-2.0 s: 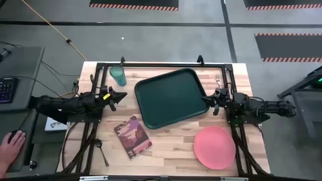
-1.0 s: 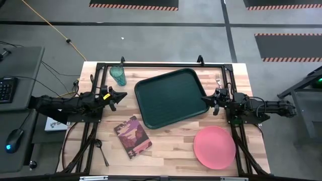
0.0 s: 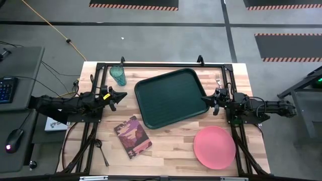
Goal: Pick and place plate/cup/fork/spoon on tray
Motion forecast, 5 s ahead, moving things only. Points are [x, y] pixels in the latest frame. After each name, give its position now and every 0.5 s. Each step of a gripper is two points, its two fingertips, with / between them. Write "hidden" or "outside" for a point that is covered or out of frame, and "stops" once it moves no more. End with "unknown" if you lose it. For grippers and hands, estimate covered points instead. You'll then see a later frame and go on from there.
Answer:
robot's left gripper: [127, 94]/[127, 94] [127, 94]/[127, 94] [127, 94]/[127, 94] [127, 94]/[127, 94] [127, 94]/[127, 94] [122, 85]/[122, 85] [114, 71]/[114, 71] [116, 67]/[120, 67] [120, 71]/[127, 71] [119, 74]/[127, 75] [121, 77]/[124, 77]

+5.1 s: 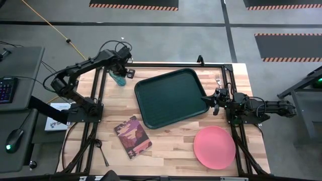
teal translucent cup: [118, 76] [130, 64] [141, 84] [144, 91] [145, 90] stops
robot's left gripper: [123, 75]/[124, 76] [132, 66]/[132, 66] [142, 84]/[142, 84] [146, 90]/[146, 90] [149, 90]/[149, 90] [150, 90]/[150, 90] [151, 89]/[151, 90] [150, 89]/[153, 92] [151, 82]/[157, 86] [154, 59]/[160, 64] [159, 57]/[159, 63]
robot's right gripper: [201, 98]/[201, 98] [201, 98]/[201, 98] [201, 98]/[201, 98] [201, 98]/[201, 98] [201, 98]/[201, 98] [201, 98]/[201, 98] [201, 98]/[201, 98] [201, 98]/[201, 98] [201, 98]/[201, 98] [201, 98]/[201, 98] [204, 92]/[204, 92]

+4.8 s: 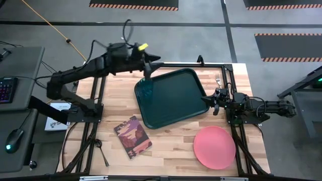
fork with orange handle: [221, 88] [221, 88] [221, 88] [221, 88] [221, 88] [220, 88] [218, 90] [216, 91] stops
robot's left gripper: [161, 58]/[163, 63] [156, 57]/[156, 62] [146, 57]/[146, 63] [134, 57]/[133, 62] [141, 59]/[141, 64] stops
robot's right gripper: [201, 98]/[201, 98] [215, 78]/[215, 78] [204, 78]/[204, 78] [213, 86]/[215, 86] [215, 87]/[221, 88] [217, 85]/[223, 87] [214, 87]/[220, 87] [208, 87]/[214, 87] [209, 91]/[214, 89] [209, 92]/[214, 90] [211, 88]/[211, 88]

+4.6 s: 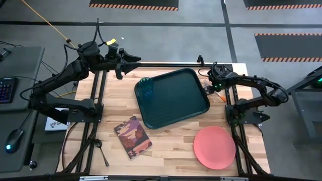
fork with orange handle: [215, 91] [214, 92] [213, 92] [213, 92] [213, 92] [212, 88] [199, 89] [196, 91] stops
robot's left gripper: [141, 59]/[141, 63] [141, 59]/[141, 63] [141, 59]/[141, 63] [141, 60]/[141, 65] [142, 61]/[142, 66] [142, 61]/[142, 66] [142, 62]/[142, 66] [145, 63]/[146, 67] stops
robot's right gripper: [209, 91]/[214, 90] [211, 88]/[211, 88] [210, 89]/[212, 88] [209, 91]/[211, 90] [211, 91]/[211, 91] [209, 85]/[210, 85] [197, 85]/[198, 85] [194, 89]/[194, 89] [194, 89]/[194, 89] [193, 89]/[195, 89] [195, 96]/[199, 94]

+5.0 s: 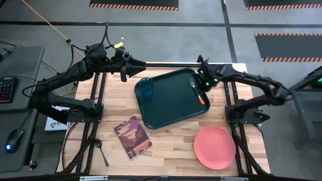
pink plate: [214, 147] [214, 147] [214, 147] [214, 147] [210, 149] [203, 153] [185, 127] [175, 105] [175, 101] [174, 96] [174, 96]
robot's right gripper: [195, 96]/[199, 94] [216, 124]/[219, 121] [215, 129]/[217, 125] [214, 130]/[216, 127] [214, 131]/[214, 130] [213, 139]/[213, 139] [193, 116]/[193, 116] [195, 97]/[195, 97] [190, 96]/[190, 96] stops

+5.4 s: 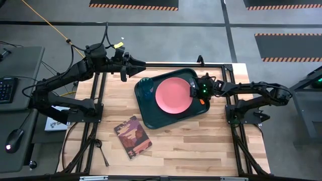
robot's left gripper: [146, 64]/[146, 68] [146, 64]/[146, 68] [146, 64]/[146, 68] [146, 64]/[146, 68] [145, 62]/[145, 66] [145, 64]/[144, 68] [139, 85]/[136, 88] [130, 99]/[130, 102] [128, 115]/[130, 119] [115, 146]/[122, 149] [99, 153]/[107, 154]
robot's right gripper: [190, 96]/[190, 96] [190, 95]/[191, 96] [193, 90]/[196, 91] [197, 81]/[197, 81] [201, 78]/[200, 77] [200, 76]/[199, 75] [206, 65]/[205, 64] [202, 68]/[201, 69] [200, 77]/[198, 77] [197, 86]/[196, 85] [197, 87]/[196, 85]

